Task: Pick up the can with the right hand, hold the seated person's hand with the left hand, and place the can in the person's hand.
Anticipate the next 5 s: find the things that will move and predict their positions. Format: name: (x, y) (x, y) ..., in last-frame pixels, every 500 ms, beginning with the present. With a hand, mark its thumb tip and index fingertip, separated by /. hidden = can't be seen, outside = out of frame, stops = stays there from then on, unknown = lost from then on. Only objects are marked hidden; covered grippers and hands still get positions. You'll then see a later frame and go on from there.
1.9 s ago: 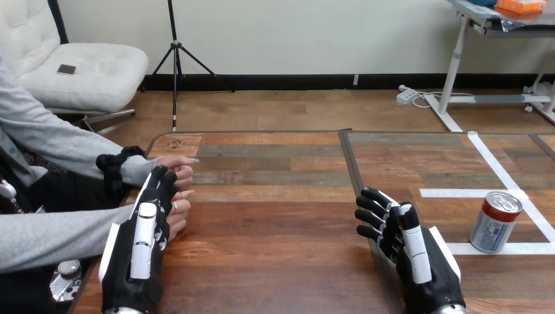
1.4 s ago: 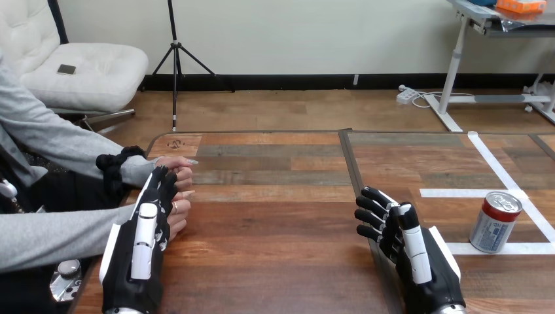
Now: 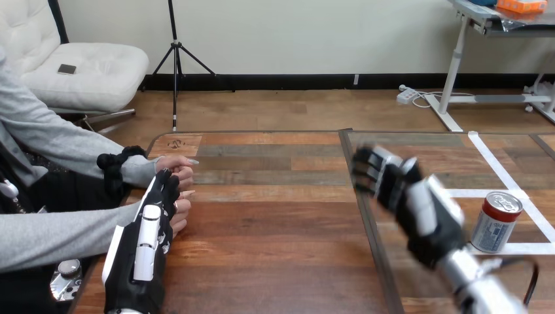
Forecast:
right robot hand: (411, 160)/(357, 149) (453, 107)/(395, 87) (507, 56)/(442, 30) (535, 43)/(474, 19) (551, 51)/(506, 26) (541, 74)/(534, 49) (522, 102)/(549, 75) (506, 128)/(549, 95) (493, 145)/(540, 108) (482, 163)/(533, 123) (476, 180)/(526, 143)

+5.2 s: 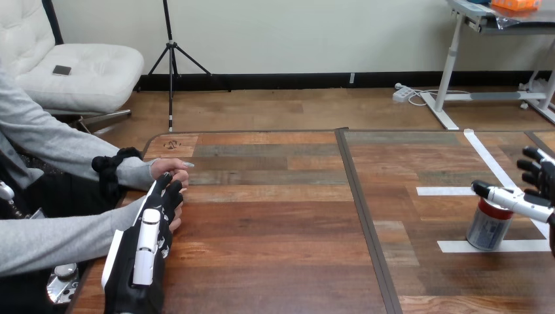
right robot hand: (473, 186)/(524, 151) (467, 191)/(516, 155) (460, 199)/(510, 163) (458, 207)/(504, 170) (457, 215)/(498, 178) (456, 222)/(493, 185) (460, 222)/(494, 189) (464, 219)/(496, 192) (464, 217)/(496, 193) (461, 217)/(493, 192) (456, 216)/(488, 190)

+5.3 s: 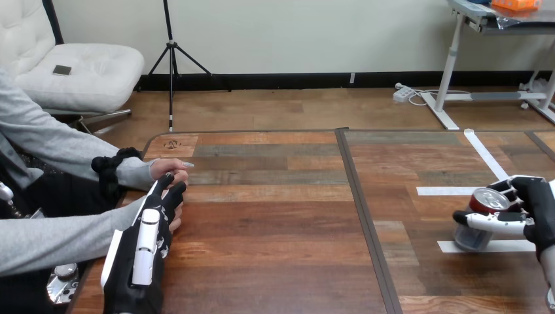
silver and red drink can: (480, 219) (471, 207) (457, 183) (453, 171) (452, 182) (451, 190) (449, 191) (445, 191) stops
left robot hand: (154, 197)/(170, 173) (160, 197)/(172, 172) (180, 199)/(193, 173) (199, 199)/(200, 165) (210, 205)/(181, 126) (206, 208)/(164, 97) (180, 201)/(153, 92) (162, 212)/(150, 116) (152, 238)/(147, 149) (145, 263)/(142, 179) (137, 289)/(137, 208)
right robot hand: (454, 216)/(485, 188) (444, 207)/(476, 176) (430, 186)/(460, 151) (424, 174)/(452, 139) (423, 185)/(450, 150) (422, 193)/(449, 157) (421, 194)/(447, 159) (417, 194)/(444, 159) stops
human hand on the right: (186, 189)/(179, 203) (186, 190)/(179, 203) (186, 191)/(179, 203) (189, 190)/(182, 202) (189, 190)/(182, 203) (188, 192)/(182, 204) (190, 198)/(183, 209) (192, 201)/(185, 212) (193, 203)/(186, 213) stops

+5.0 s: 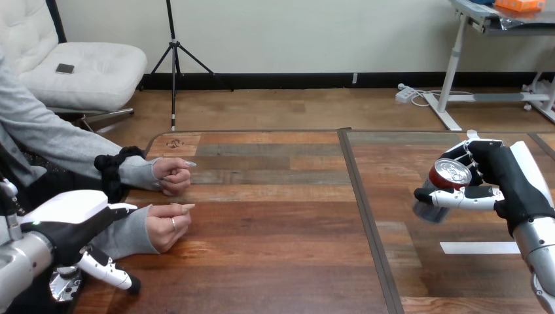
left robot hand: (137, 289)/(137, 208) (129, 285)/(133, 202) (122, 282)/(129, 196) (112, 277)/(118, 191) (116, 273)/(121, 194) (119, 268)/(124, 196) (120, 258)/(127, 195) (123, 254)/(129, 194) (128, 246)/(131, 190) (133, 239)/(134, 187) (141, 225)/(141, 176)
human hand on the right: (194, 206)/(187, 216) (203, 211)/(194, 221) (211, 216)/(201, 227) (216, 216)/(204, 226) (220, 217)/(208, 227) (223, 218)/(211, 227) (225, 218)/(213, 227) (225, 215)/(214, 225) (225, 212)/(215, 223) (225, 209)/(216, 222) (234, 193)/(234, 209)

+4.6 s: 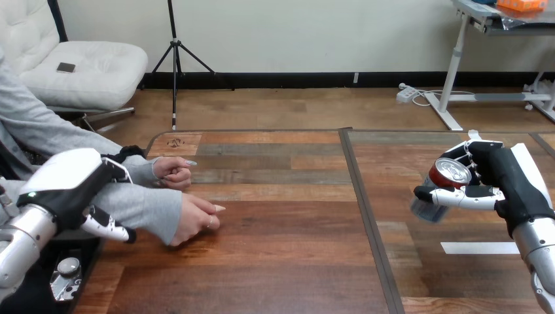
silver and red drink can: (441, 190) (438, 190) (431, 190) (413, 188) (391, 183) (370, 179) (346, 174) (322, 169) (305, 170) (296, 172) (293, 173)
left robot hand: (134, 238)/(134, 186) (143, 222)/(143, 173) (152, 205)/(148, 158) (165, 196)/(157, 147) (174, 198)/(166, 149) (182, 202)/(173, 154) (192, 204)/(182, 156) (201, 206)/(191, 158) (206, 209)/(195, 161) stops
right robot hand: (415, 191)/(441, 157) (412, 191)/(438, 158) (405, 192)/(431, 158) (387, 189)/(413, 156) (366, 184)/(391, 152) (345, 181)/(369, 147) (321, 178)/(344, 142) (298, 174)/(318, 136) (280, 176)/(301, 137) (270, 179)/(291, 139) (267, 180)/(288, 140)
human hand on the right: (225, 208)/(217, 221) (237, 189)/(238, 207) (247, 166)/(260, 189) (259, 154)/(281, 185) (267, 160)/(292, 199) (273, 166)/(297, 209) (280, 164)/(306, 209) (287, 163)/(314, 209) (291, 167)/(313, 205) (289, 171)/(308, 201) (287, 172)/(304, 200)

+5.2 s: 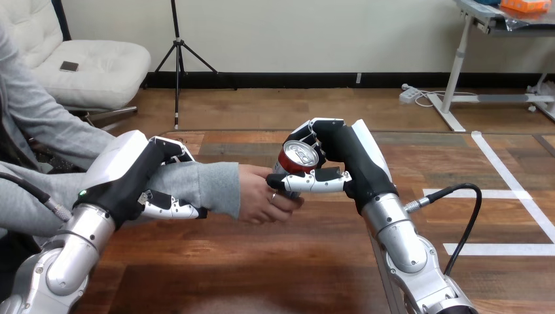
silver and red drink can: (293, 173) (292, 172) (290, 167) (290, 161) (284, 165) (276, 184) (250, 209) (225, 223) (206, 220) stops
left robot hand: (206, 213)/(195, 165) (205, 213)/(193, 165) (204, 212)/(192, 163) (212, 207)/(203, 156) (235, 197)/(223, 143) (231, 189)/(228, 145) (212, 181)/(225, 143) (187, 186)/(211, 146) (159, 209)/(181, 159) (146, 211)/(167, 169) (136, 213)/(155, 178)
right robot hand: (267, 180)/(288, 140) (265, 179)/(287, 140) (265, 173)/(284, 135) (258, 157)/(271, 124) (269, 142)/(269, 118) (301, 125)/(283, 114) (332, 131)/(308, 116) (360, 145)/(334, 122) (389, 160)/(357, 134) (400, 179)/(359, 155) (408, 195)/(361, 172)
human hand on the right: (286, 172)/(304, 200) (285, 172)/(302, 200) (284, 168)/(302, 196) (279, 162)/(305, 186) (274, 166)/(301, 190) (265, 183)/(292, 207) (240, 208)/(267, 232) (215, 224)/(243, 247) (195, 222)/(225, 243) stops

